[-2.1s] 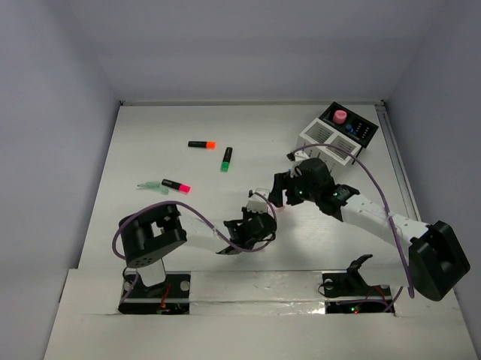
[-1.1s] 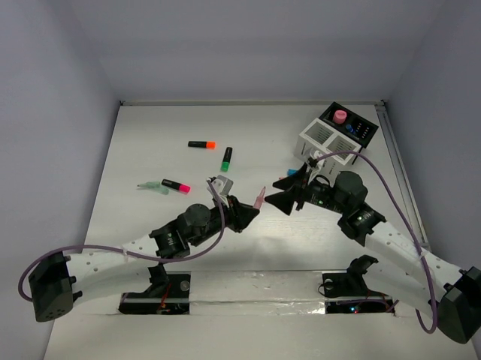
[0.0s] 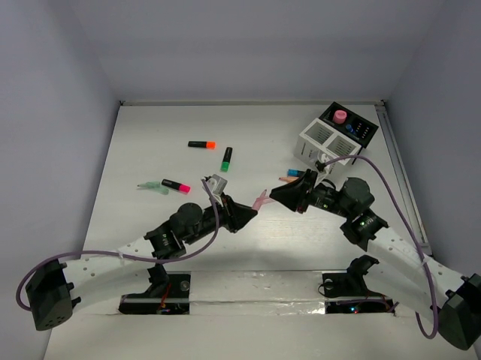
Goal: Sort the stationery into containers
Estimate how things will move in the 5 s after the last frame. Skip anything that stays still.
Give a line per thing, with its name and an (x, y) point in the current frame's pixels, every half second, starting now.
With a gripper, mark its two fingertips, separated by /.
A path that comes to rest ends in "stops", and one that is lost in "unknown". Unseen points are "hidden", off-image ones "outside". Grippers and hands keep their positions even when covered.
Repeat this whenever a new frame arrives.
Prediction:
translucent pink highlighter: (260, 202) (259, 204) (256, 205) (253, 206) (251, 206) (250, 208) (249, 208) (250, 207) stops
robot's left gripper: (254, 209)/(257, 210) (254, 215)/(256, 217) (252, 216)/(254, 218) (250, 218)/(252, 221) (248, 219)/(250, 221) (247, 221)/(249, 223) (246, 220)/(248, 223) (247, 217)/(249, 219) (249, 213)/(251, 216) stops
robot's right gripper: (269, 194)/(270, 192) (258, 185)/(259, 183) (253, 183)/(253, 181) (249, 184)/(250, 183) (245, 184)/(246, 182) (243, 188)/(243, 187) (243, 196)/(243, 194) (244, 197)/(244, 196) (243, 196)/(243, 194) (240, 198)/(240, 196) (239, 193)/(239, 191)

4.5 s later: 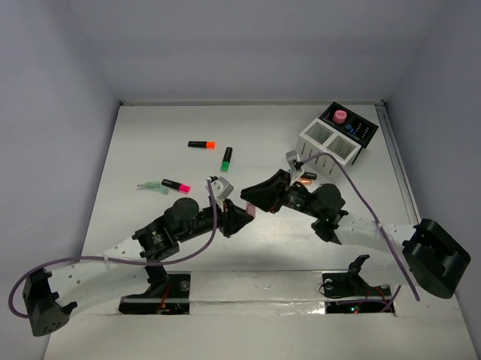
translucent pink highlighter: (251, 204) (250, 204) (265, 168) (304, 138) (317, 131) (320, 136) hidden hidden hidden hidden hidden
robot's left gripper: (250, 211)/(252, 214) (247, 211)/(250, 214) (227, 188)/(237, 201) (229, 199)/(241, 210) (233, 200)/(248, 211) (234, 198)/(249, 209) (232, 197)/(239, 203) (227, 200)/(231, 204) stops
robot's right gripper: (240, 197)/(240, 195) (240, 196)/(240, 194) (256, 152)/(258, 152) (311, 114)/(313, 114) (324, 110)/(327, 111) (318, 107)/(330, 110) (313, 127)/(313, 127) (298, 175)/(312, 176) (294, 179)/(310, 182) (278, 185)/(295, 185) (280, 186)/(297, 187)

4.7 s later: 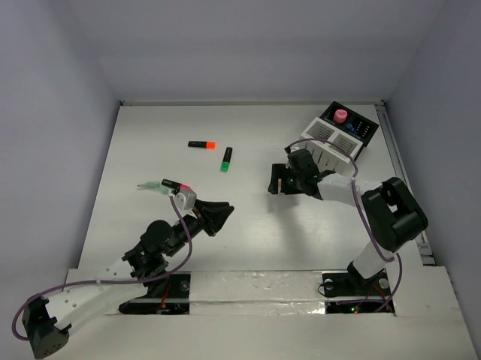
translucent orange highlighter: hidden hidden (279, 183) (265, 190) (262, 191) (262, 191) hidden (262, 195) (250, 177) (239, 175) (239, 189)
robot's left gripper: (229, 203)/(233, 206) (229, 203)/(232, 206) (229, 203)/(233, 206) (230, 203)/(233, 206) (232, 201)/(239, 204) (262, 181)/(277, 188) (267, 182)/(280, 190) (271, 183)/(276, 186) (260, 168)/(265, 170) (240, 150)/(244, 150) (242, 164)/(244, 165)
robot's right gripper: (270, 188)/(287, 188) (283, 183)/(303, 184) (276, 174)/(297, 174) (253, 195)/(272, 192) (271, 187)/(271, 187) (296, 197)/(304, 197) (293, 205)/(303, 204) (291, 205)/(300, 204) (275, 207)/(290, 203) (263, 199)/(270, 195) (249, 179)/(255, 173)

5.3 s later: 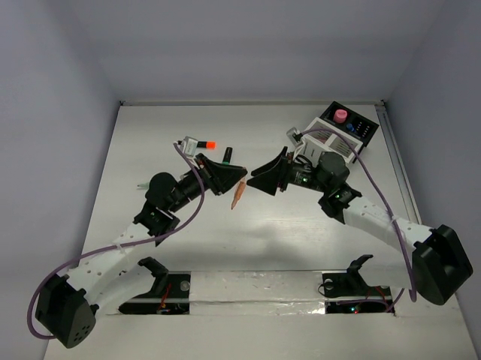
translucent orange highlighter: (239, 193) (239, 189) (240, 186) (240, 184) (240, 183) (239, 181) (239, 179) (240, 178) (242, 182) (245, 182) (250, 184)
robot's left gripper: (243, 167)/(245, 169) (243, 167)/(246, 169) (236, 164)/(239, 166) (232, 161)/(235, 162) (232, 161)/(235, 161) (230, 160)/(233, 160) (228, 160)/(231, 160) (229, 161)/(232, 161) (233, 165)/(236, 165) (239, 169)/(242, 169) (244, 170)/(248, 170)
robot's right gripper: (247, 182)/(250, 174) (243, 187)/(246, 180) (248, 209)/(254, 204) (249, 203)/(257, 192) (233, 201)/(244, 187) (235, 194)/(242, 186) (238, 192)/(241, 190) (239, 192)/(241, 190) (239, 195)/(242, 193) (240, 192)/(243, 190) (244, 194)/(246, 191)

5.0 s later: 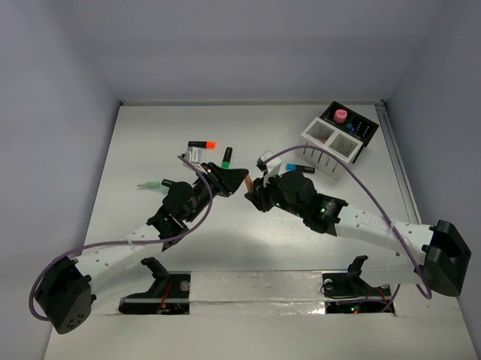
translucent orange highlighter: (250, 184) (256, 182) (258, 183) (264, 176) (291, 153) (320, 131) (323, 134) hidden hidden hidden hidden
robot's left gripper: (244, 170)/(248, 170) (252, 171)/(255, 171) (253, 170)/(256, 170) (255, 169)/(259, 169) (293, 134)/(297, 134) (322, 112)/(326, 113) (317, 114)/(328, 116) (295, 111)/(317, 116) (187, 139)/(209, 141) (150, 177)/(174, 178) (156, 181)/(180, 185)
robot's right gripper: (244, 194)/(246, 191) (252, 193)/(255, 190) (255, 192)/(257, 189) (260, 193)/(277, 181) (316, 187)/(316, 187) (320, 192)/(320, 192) (318, 194)/(318, 194) (301, 192)/(301, 192) (217, 195)/(219, 194) (157, 197)/(165, 189) (163, 203)/(170, 197)

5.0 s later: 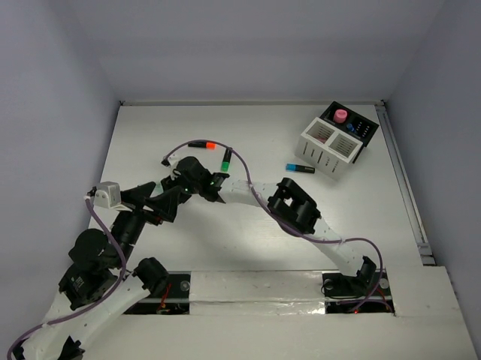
translucent green highlighter: (153, 187) (153, 187) hidden hidden hidden (153, 187) (155, 187) hidden hidden (235, 196) (238, 197)
robot's left gripper: (156, 181)/(180, 185) (157, 179)/(182, 183) (161, 177)/(187, 182) (162, 176)/(188, 181) (161, 176)/(187, 181) (158, 177)/(184, 182) (158, 177)/(184, 182) (163, 176)/(183, 180) (179, 167)/(195, 168) (207, 172)/(215, 172) (212, 192)/(224, 191)
robot's right gripper: (163, 203)/(170, 197) (160, 199)/(170, 192) (158, 196)/(172, 188) (159, 192)/(173, 185) (159, 191)/(168, 186) (163, 191)/(167, 189) (163, 195)/(164, 194) (170, 202)/(171, 201) (192, 202)/(193, 200) (238, 209)/(240, 207) (247, 207)/(248, 206)

